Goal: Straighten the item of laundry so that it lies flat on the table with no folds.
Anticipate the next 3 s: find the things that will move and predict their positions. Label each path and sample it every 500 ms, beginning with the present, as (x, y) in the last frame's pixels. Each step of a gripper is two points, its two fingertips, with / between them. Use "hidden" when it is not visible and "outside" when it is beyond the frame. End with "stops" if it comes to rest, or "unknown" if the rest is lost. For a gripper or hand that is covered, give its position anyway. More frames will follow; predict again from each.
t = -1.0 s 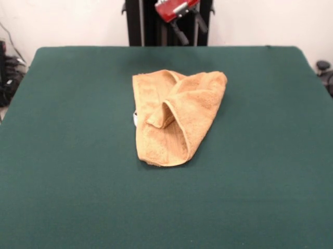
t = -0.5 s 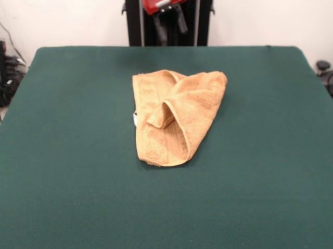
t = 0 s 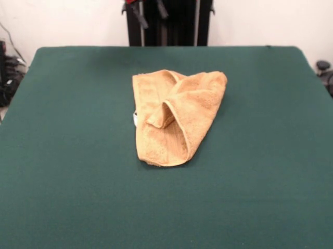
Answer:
gripper: (147, 19)/(132, 26) (92, 25)/(78, 30) (88, 32)/(73, 37) (121, 30)/(106, 35) (137, 28)/(123, 34) (167, 39)/(153, 43) (156, 41)/(142, 43)

